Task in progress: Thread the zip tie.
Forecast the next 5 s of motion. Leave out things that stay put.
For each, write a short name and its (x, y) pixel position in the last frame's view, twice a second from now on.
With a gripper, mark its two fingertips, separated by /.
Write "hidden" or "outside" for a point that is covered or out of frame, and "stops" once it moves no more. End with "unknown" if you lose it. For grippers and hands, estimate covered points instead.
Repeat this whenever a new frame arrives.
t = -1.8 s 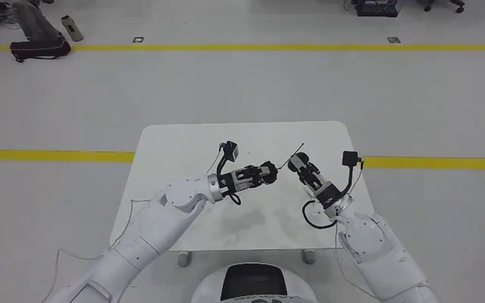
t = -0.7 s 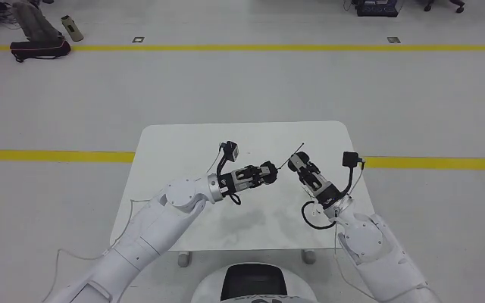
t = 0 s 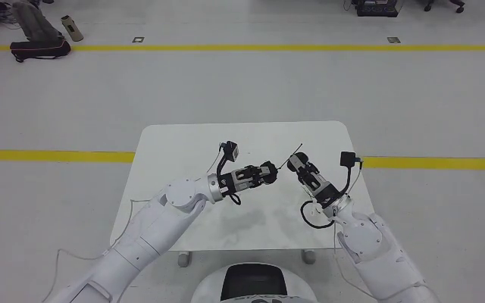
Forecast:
black zip tie: (288, 158) (286, 159) (286, 160) (284, 161) (282, 162) (283, 165) (277, 163) (275, 162) (276, 161) (278, 159) (280, 157)
robot's right gripper: (290, 155)/(290, 155) (288, 155)/(288, 155) (288, 156)/(288, 156) (284, 159)/(284, 159) (281, 162)/(281, 162) (284, 161)/(292, 159) (288, 165)/(300, 164) (309, 166)/(293, 183) (318, 163)/(293, 183) (323, 164)/(291, 187) (334, 158)/(292, 183)

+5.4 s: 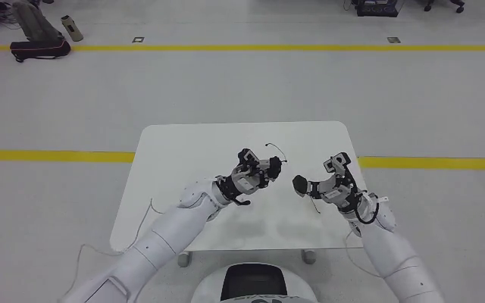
robot's right gripper: (335, 157)/(292, 183) (343, 153)/(293, 180) (331, 147)/(284, 176) (332, 147)/(283, 177) (331, 147)/(284, 175) (310, 153)/(286, 169) (302, 156)/(287, 166) (297, 159)/(288, 165) (294, 161)/(290, 164) stops

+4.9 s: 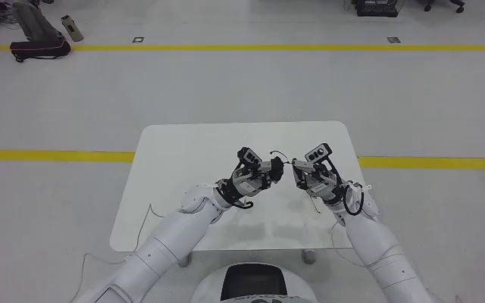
robot's right gripper: (293, 162)/(292, 162) (293, 163)/(293, 163) (292, 164)/(292, 164) (291, 164)/(290, 165) (290, 166)/(289, 167) (287, 169)/(287, 169) (286, 171)/(285, 171) (283, 174)/(283, 175) (280, 177)/(280, 177) stops

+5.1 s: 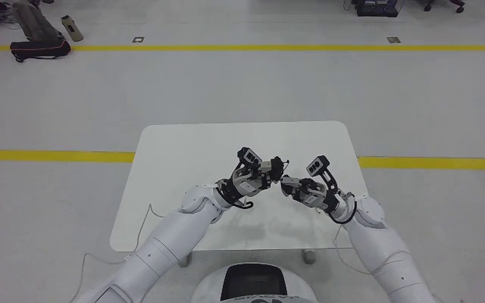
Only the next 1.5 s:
black zip tie: (284, 166) (284, 164) (283, 161) (269, 151)
robot's left gripper: (283, 163)/(282, 163) (283, 163)/(282, 163) (281, 159)/(281, 158) (270, 148)/(269, 147)
robot's right gripper: (280, 179)/(280, 179) (303, 161)/(278, 183) (327, 154)/(296, 168) (332, 149)/(303, 161)

